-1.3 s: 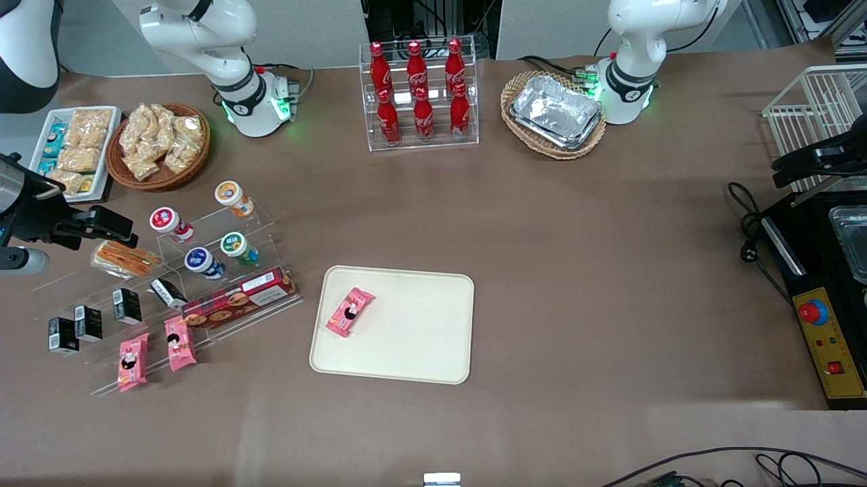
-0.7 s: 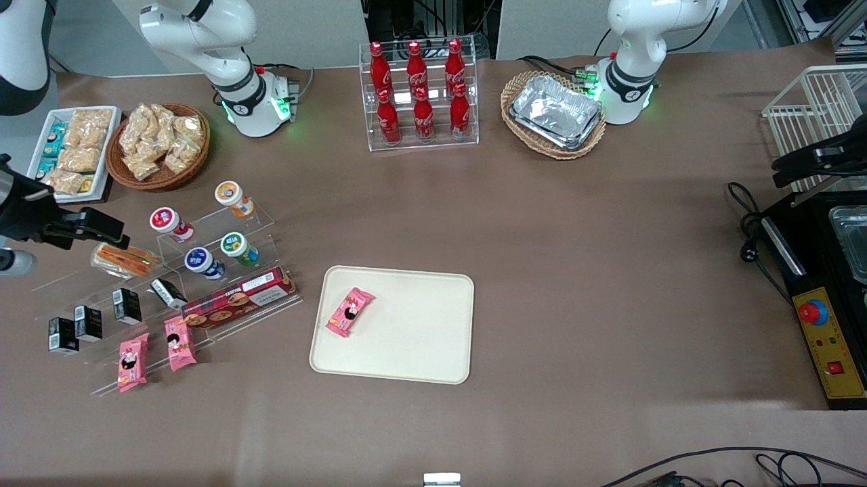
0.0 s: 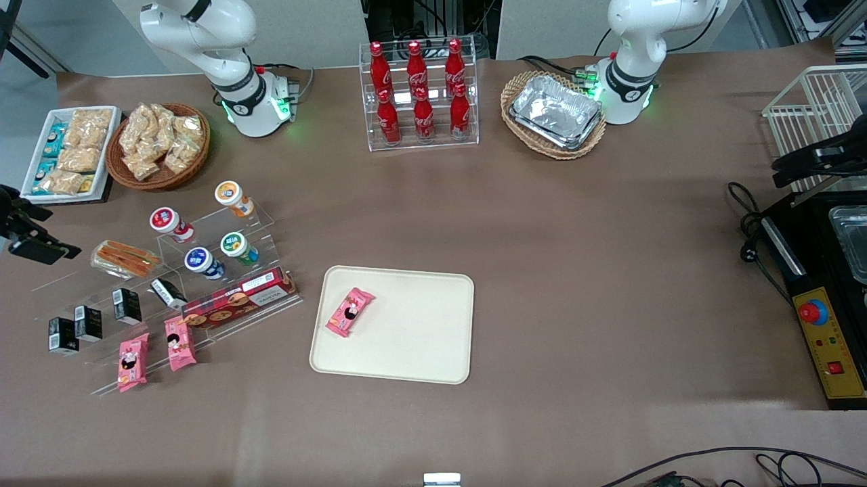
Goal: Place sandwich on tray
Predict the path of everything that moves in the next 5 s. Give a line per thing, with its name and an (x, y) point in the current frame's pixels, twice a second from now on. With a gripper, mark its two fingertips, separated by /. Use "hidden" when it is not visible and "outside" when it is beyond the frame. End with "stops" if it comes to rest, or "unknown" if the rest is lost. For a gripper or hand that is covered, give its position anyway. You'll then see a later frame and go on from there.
wrapped sandwich: (125, 258) (125, 258) (125, 258) (125, 258) (125, 258) (124, 258) (121, 257) (118, 256) (89, 253) (98, 258) (189, 277)
gripper: (53, 219)/(79, 253) (41, 220)/(51, 259) (66, 217)/(71, 252) (80, 226)/(82, 260) (91, 233)/(90, 266) (104, 238)/(102, 270) (115, 242)/(114, 273) (115, 251)/(115, 269) (67, 245)/(68, 265) (69, 252)/(72, 273) (177, 271)/(183, 294)

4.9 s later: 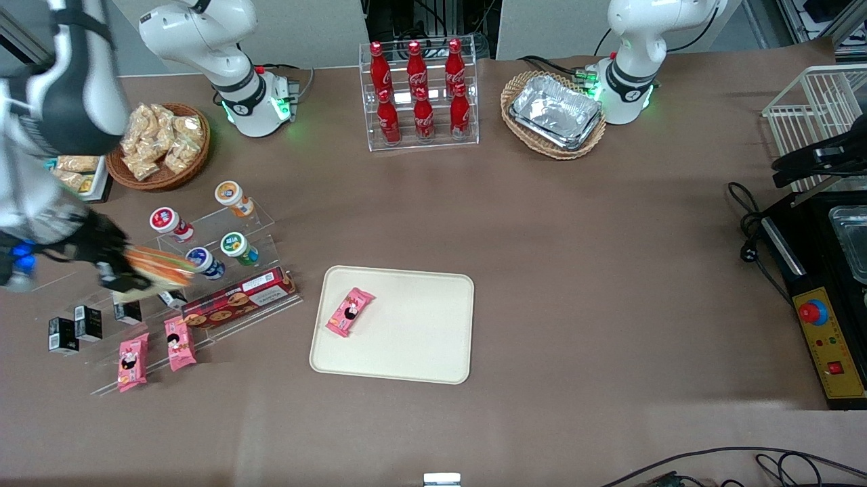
wrapped sandwich: (153, 271) (278, 293) (355, 319) (389, 328) (396, 333) (394, 339) stops
gripper: (142, 265)/(147, 287) (268, 287)/(275, 310) (349, 313)/(355, 335) (392, 320)/(395, 340) (392, 323)/(394, 344) (384, 329)/(386, 354) (377, 328)/(383, 363) (346, 298)/(364, 333) (276, 277)/(307, 306) (150, 256)/(195, 272) (62, 249)/(111, 259)

